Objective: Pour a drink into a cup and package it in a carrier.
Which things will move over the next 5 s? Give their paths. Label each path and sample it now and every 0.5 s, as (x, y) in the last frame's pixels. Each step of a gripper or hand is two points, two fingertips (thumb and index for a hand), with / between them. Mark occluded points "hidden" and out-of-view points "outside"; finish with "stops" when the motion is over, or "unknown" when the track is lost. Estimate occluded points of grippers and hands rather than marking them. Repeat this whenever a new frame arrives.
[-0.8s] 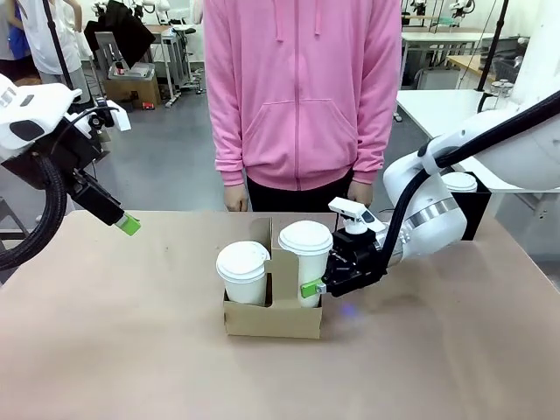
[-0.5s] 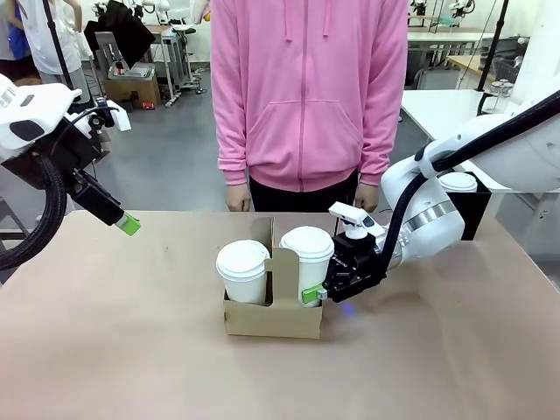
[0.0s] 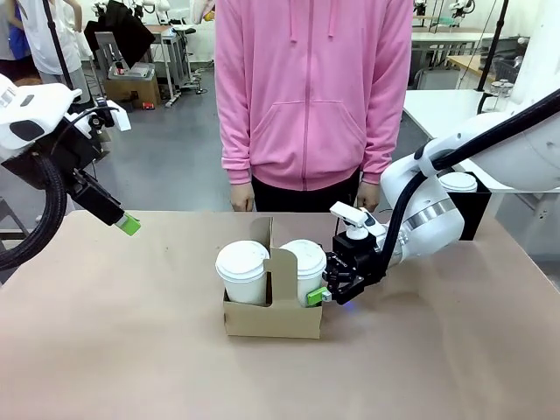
white lidded paper cup: (303, 279) (303, 278) (303, 278) (303, 278) (303, 278) (303, 278) (303, 278) (310, 258) (327, 206) (344, 154) (390, 117)
white lidded paper cup: (244, 281) (246, 282) (246, 282) (246, 282) (246, 282) (246, 282) (246, 282) (261, 262) (298, 214) (335, 166) (405, 123)
brown cardboard cup carrier: (272, 289) (272, 289) (272, 289) (272, 289) (272, 289) (272, 289) (272, 289) (283, 269) (310, 220) (337, 171) (396, 129)
hand on the left: (250, 210)/(244, 215) (252, 210)/(246, 214) (253, 210)/(247, 214) (253, 209)/(247, 212) (252, 208)/(246, 212) (259, 202)/(252, 208) (268, 193)/(260, 203) (286, 177)/(280, 187) (320, 151)/(318, 155) (353, 124)/(357, 123) (404, 92)/(411, 93)
robot's right gripper: (282, 274)/(306, 297) (297, 262)/(320, 286) (356, 239)/(372, 262) (439, 240)/(439, 254) (456, 246)/(450, 259) stops

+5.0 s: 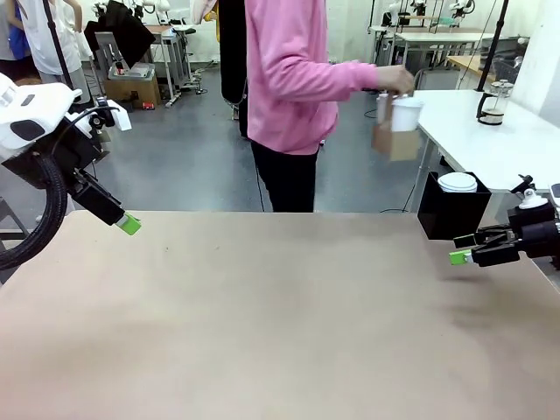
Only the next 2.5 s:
white lidded paper cup: (390, 117) (451, 103) (501, 108) stops
white lidded paper cup: (405, 123) (480, 102) (516, 104) hidden hidden hidden
brown cardboard cup carrier: (396, 129) (464, 108) (510, 111) stops
hand on the left: (404, 92)/(411, 93) (475, 76)/(483, 76) (528, 82)/(536, 81) (476, 120)/(478, 120) (425, 158)/(419, 159) (394, 180)/(384, 182)

